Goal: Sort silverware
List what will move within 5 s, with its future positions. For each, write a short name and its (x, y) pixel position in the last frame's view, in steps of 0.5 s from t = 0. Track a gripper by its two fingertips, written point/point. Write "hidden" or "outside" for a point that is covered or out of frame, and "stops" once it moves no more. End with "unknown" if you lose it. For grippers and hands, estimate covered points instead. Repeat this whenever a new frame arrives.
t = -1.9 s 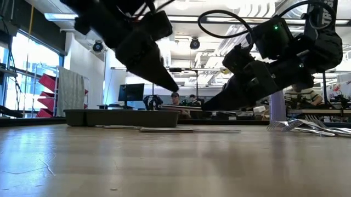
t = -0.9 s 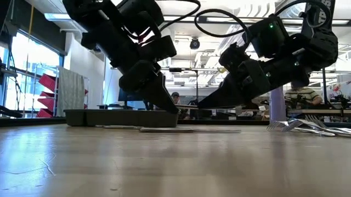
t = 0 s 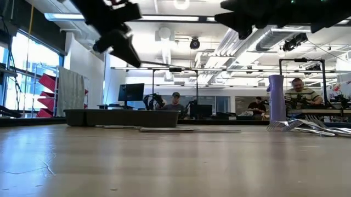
silver table knife: (161, 65) (146, 80) (130, 95) (117, 110) hidden hidden hidden hidden hidden hidden hidden
robot's left gripper: (142, 65)/(142, 67) (115, 72)/(113, 73) (112, 92)/(111, 93) (118, 103)/(116, 105) (131, 75)/(131, 77) (142, 58)/(143, 56) (149, 62)/(151, 60) (153, 67)/(154, 65) (162, 95)/(163, 94) stops
robot's right gripper: (221, 6)/(215, 17) (221, 7)/(216, 18) (222, 9)/(216, 20) (222, 9)/(216, 20) (223, 42)/(218, 49) (208, 116)/(203, 117) (207, 130)/(203, 132) (203, 121)/(201, 124) (207, 147)/(207, 145) (183, 151)/(185, 150) (181, 147)/(182, 147)

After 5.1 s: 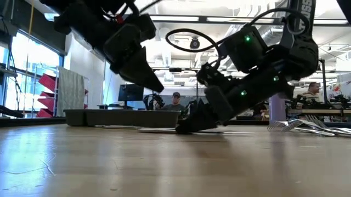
silver table knife: (195, 132) (194, 132) (193, 131) (194, 132) (195, 133) (195, 133) (200, 132) (188, 130) (202, 133) stops
robot's left gripper: (162, 91)/(163, 89) (161, 78)/(162, 76) (161, 78)/(162, 77) (160, 80)/(161, 78) (158, 81)/(159, 80) (158, 84)/(159, 83) (157, 85)/(158, 83) (166, 84)/(166, 82) (169, 99)/(168, 99) (166, 100)/(166, 101) (165, 101)/(165, 102)
robot's right gripper: (183, 143)/(184, 142) (182, 112)/(182, 112) (192, 127)/(192, 127) (185, 123)/(186, 124) (195, 132)/(193, 133) (186, 153)/(186, 151) (185, 136)/(186, 136) (180, 111)/(180, 112) (180, 113)/(180, 113) (195, 134)/(196, 133) (183, 151)/(185, 151)

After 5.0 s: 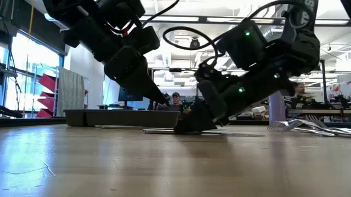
silver table knife: (202, 133) (200, 133) (197, 133) (197, 133) (193, 133) (188, 133) (185, 132) (170, 133) (175, 134) stops
robot's right gripper: (183, 151)/(185, 151) (177, 136)/(177, 136) (170, 102)/(170, 102) (217, 95)/(215, 97) (212, 127)/(209, 128) (196, 124)/(194, 125) (189, 125)/(187, 125) (176, 145)/(171, 144) (177, 128)/(173, 129) (175, 135)/(172, 133) (162, 156)/(161, 152)

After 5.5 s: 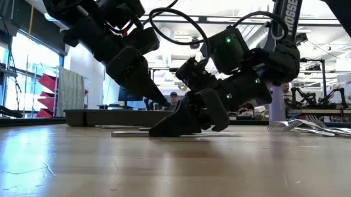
silver table knife: (176, 134) (186, 126) (185, 118) (185, 118) (185, 117) (182, 119) (167, 80) (140, 77) (123, 99) hidden hidden
robot's left gripper: (164, 102)/(165, 102) (163, 96)/(164, 96) (156, 105)/(149, 108) (155, 119)/(150, 125) (155, 121)/(154, 122) (152, 123)/(152, 123) (147, 94)/(146, 94) (122, 72)/(121, 73) (115, 96)/(114, 97) (122, 106)/(120, 108) (134, 82)/(133, 85)
robot's right gripper: (160, 152)/(160, 152) (162, 124)/(162, 124) (161, 116)/(161, 116) (161, 116)/(161, 116) (161, 116)/(161, 115) (160, 106)/(160, 105) (191, 40)/(192, 40) (208, 23)/(208, 24) (208, 22)/(208, 24) (209, 24)/(208, 25) (215, 48)/(212, 50)

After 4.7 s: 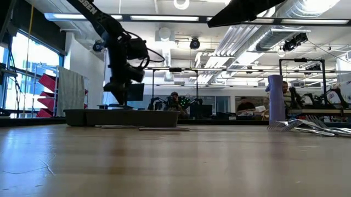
silver table knife: (185, 130) (185, 130) (185, 130) (184, 130) (184, 130) (183, 120) (184, 104) (184, 103) (183, 103) (182, 105) (153, 90)
robot's left gripper: (125, 101)/(123, 105) (139, 67)/(139, 67) (137, 75)/(138, 74) (128, 84)/(129, 84) (129, 83)/(130, 82) (131, 82)/(132, 80) (153, 88)/(153, 91) (162, 111)/(162, 115) (164, 111)/(164, 111) (158, 105)/(158, 105) (130, 81)/(130, 81)
robot's right gripper: (209, 24)/(208, 25) (222, 67)/(218, 70) (205, 99)/(202, 101) (179, 129)/(177, 130) (172, 144)/(172, 143) (173, 124)/(173, 124) (170, 100)/(169, 100) (170, 100)/(170, 100) (170, 100)/(170, 101) (194, 62)/(195, 64) (206, 57)/(207, 58)

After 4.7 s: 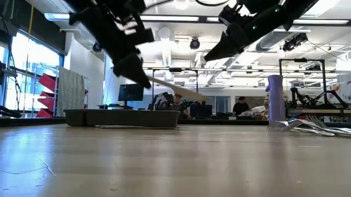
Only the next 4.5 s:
silver table knife: (171, 86) (140, 92) (128, 99) (129, 98) hidden hidden hidden hidden hidden hidden
dark grey cutlery tray: (122, 118) (122, 118) (122, 118) (122, 118) (122, 118) (122, 118) (122, 118) (127, 119) (131, 119) (131, 119)
robot's left gripper: (151, 88)/(151, 88) (124, 88)/(124, 88) (120, 101)/(120, 101) (123, 96)/(123, 97) (121, 91)/(123, 94) (111, 104)/(112, 105) (96, 106)/(96, 106) (105, 112)/(105, 112) (115, 110)/(115, 110) (118, 92)/(119, 92)
robot's right gripper: (205, 58)/(206, 59) (206, 57)/(207, 58) (206, 57)/(207, 58) (206, 57)/(207, 58) (206, 56)/(206, 57) (206, 55)/(206, 57) (205, 54)/(205, 56) (205, 54)/(205, 56) (205, 54)/(205, 56) (193, 70)/(191, 73)

